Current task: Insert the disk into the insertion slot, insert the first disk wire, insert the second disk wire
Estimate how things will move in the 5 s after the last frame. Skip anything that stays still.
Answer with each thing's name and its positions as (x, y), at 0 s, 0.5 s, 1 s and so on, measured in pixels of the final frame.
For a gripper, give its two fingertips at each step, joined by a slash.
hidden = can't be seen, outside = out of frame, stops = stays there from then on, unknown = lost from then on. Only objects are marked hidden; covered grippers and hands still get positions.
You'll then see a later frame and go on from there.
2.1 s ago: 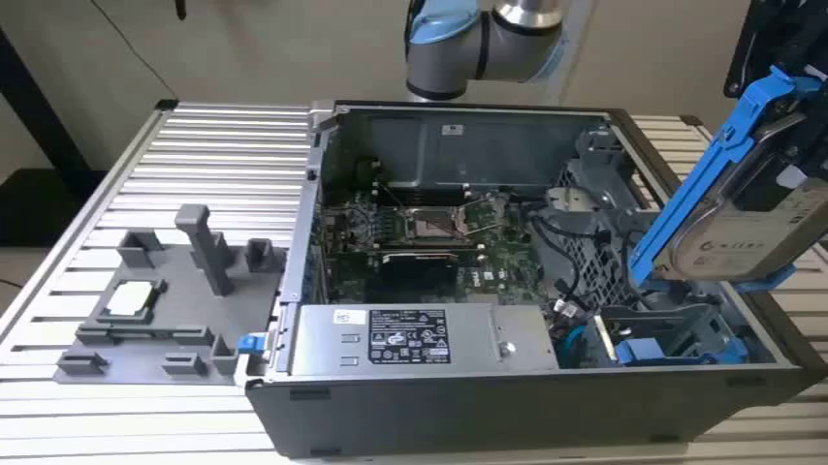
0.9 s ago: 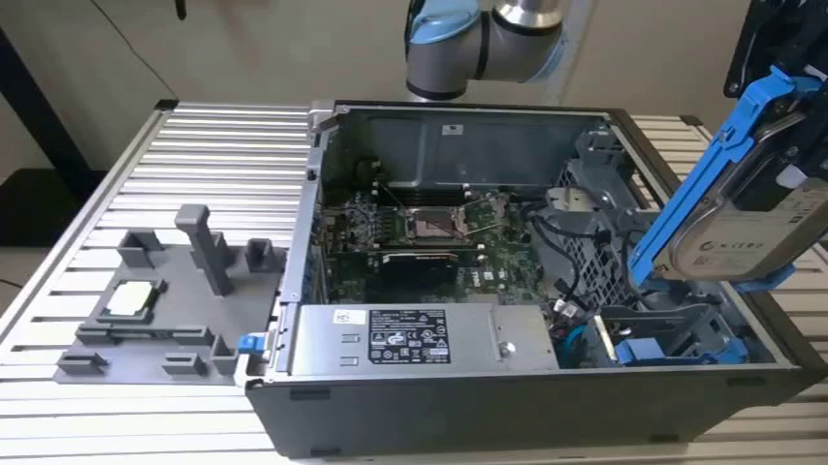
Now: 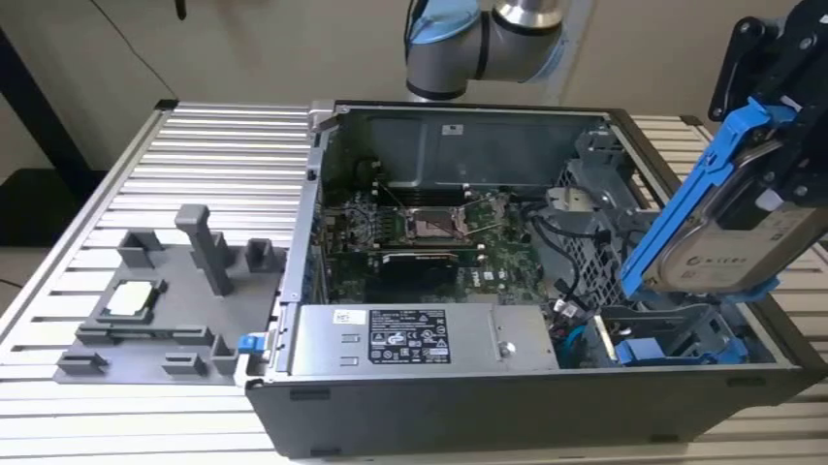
hard disk in blue caddy: (737, 212) (730, 224) (723, 236) (714, 248) (705, 259) (696, 270) (687, 280) (679, 291) (676, 295) (673, 299) (664, 317)
gripper: (712, 198)/(733, 222) (709, 209)/(729, 233) (705, 220)/(723, 244) (698, 236)/(716, 260) (691, 245)/(708, 269) (684, 256)/(700, 279) (676, 261)/(690, 285) (666, 271)/(680, 294) (662, 277)/(675, 300) stops

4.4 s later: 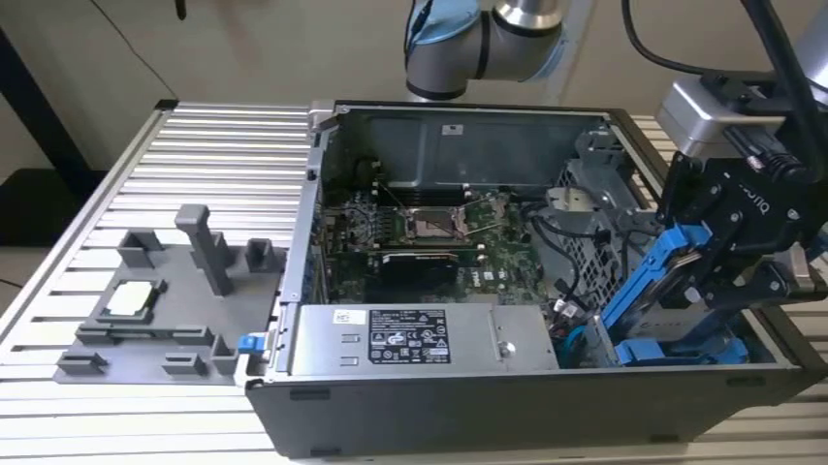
hard disk in blue caddy: (675, 296) (666, 313) (656, 331) (651, 341) stops
gripper: (661, 277)/(675, 300) (661, 278)/(675, 301) (658, 269)/(681, 309) (659, 265)/(684, 308) (668, 253)/(695, 296) (671, 249)/(699, 292) (671, 249)/(699, 292) (673, 249)/(701, 292) (680, 248)/(709, 292) (691, 248)/(720, 291) (694, 247)/(724, 291)

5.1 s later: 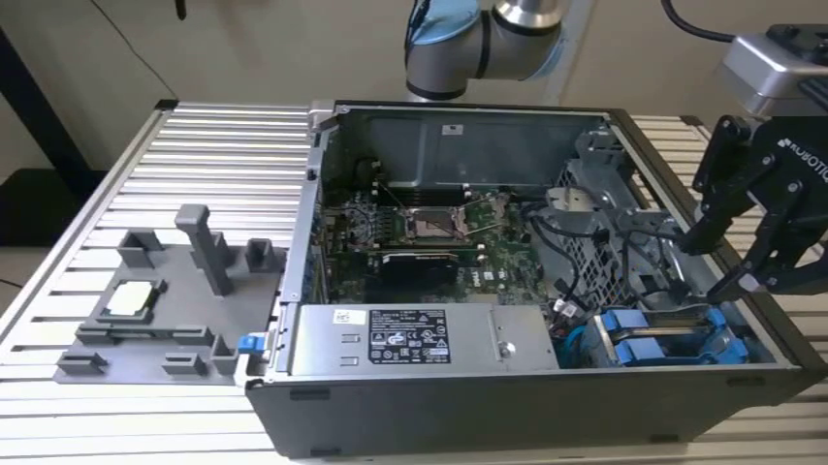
gripper: (694, 247)/(724, 291) (696, 247)/(726, 291) (695, 247)/(725, 290) (694, 246)/(724, 289) (689, 236)/(716, 278) (694, 234)/(721, 276) (699, 235)/(728, 277) (700, 234)/(728, 275) (701, 229)/(729, 270) (700, 229)/(726, 269) (708, 245)/(715, 256)

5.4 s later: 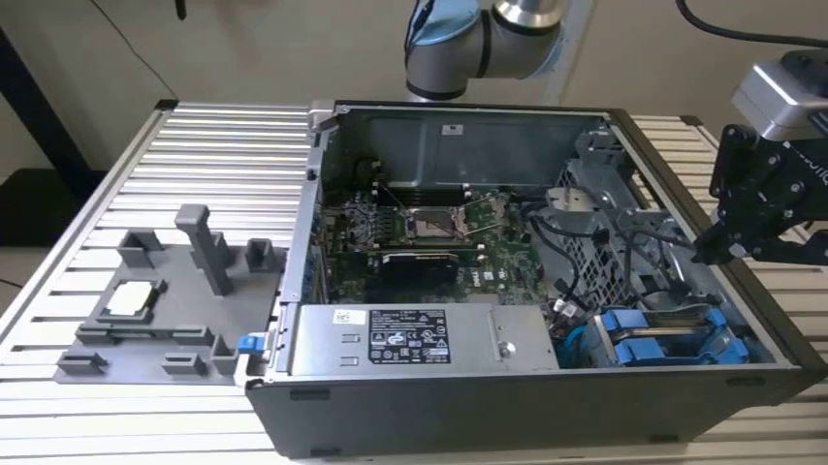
black disk power cable: (656, 249) (656, 249) (656, 251) (657, 253) (657, 257) (656, 261) (653, 265) (652, 268) stops
gripper: (708, 246)/(714, 254) (708, 246)/(714, 254) (708, 246)/(714, 255) (710, 254)/(716, 263) (712, 262)/(719, 271) (703, 273)/(709, 282) (698, 280)/(703, 289) (693, 287)/(698, 296) (692, 293)/(697, 302) stops

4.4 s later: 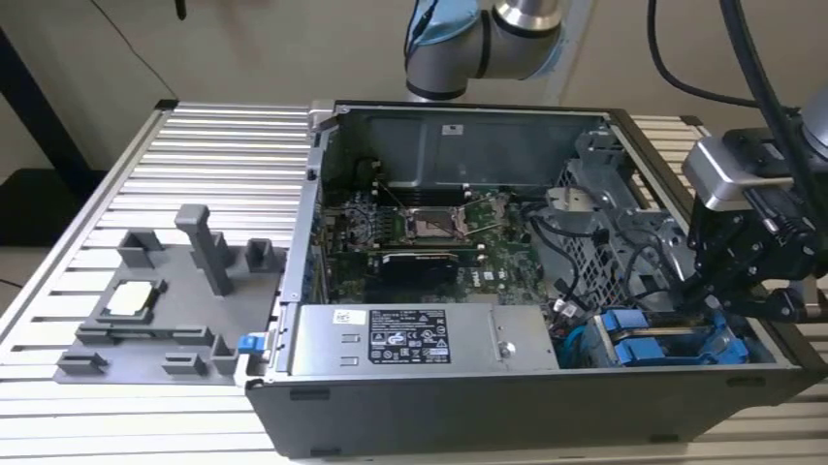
gripper: (692, 294)/(697, 303) (692, 297)/(698, 306) (692, 299)/(697, 309) (691, 300)/(696, 309) (691, 301)/(696, 310) (689, 304)/(694, 313) (687, 305)/(693, 315) (709, 273)/(720, 290) (686, 265)/(696, 281) (639, 241)/(647, 256) (638, 239)/(646, 254)

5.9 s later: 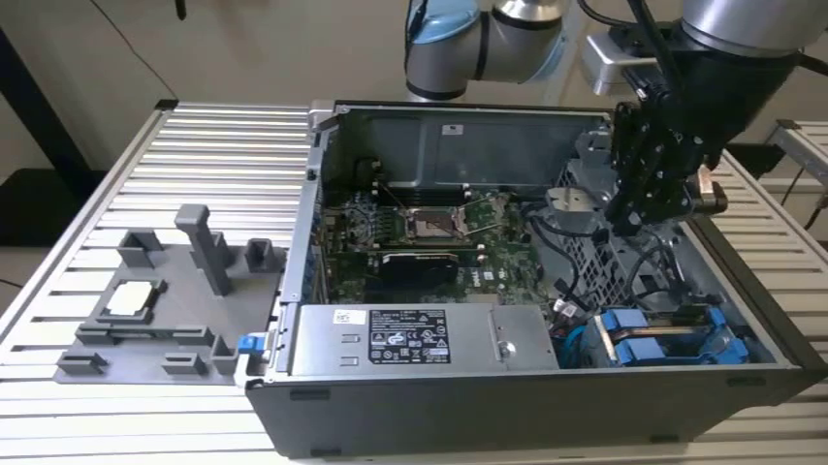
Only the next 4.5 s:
gripper: (616, 218)/(623, 231) (597, 217)/(606, 229) (594, 224)/(604, 236) (588, 228)/(598, 239) (590, 233)/(600, 244) (592, 235)/(602, 244) (594, 237)/(599, 242) stops

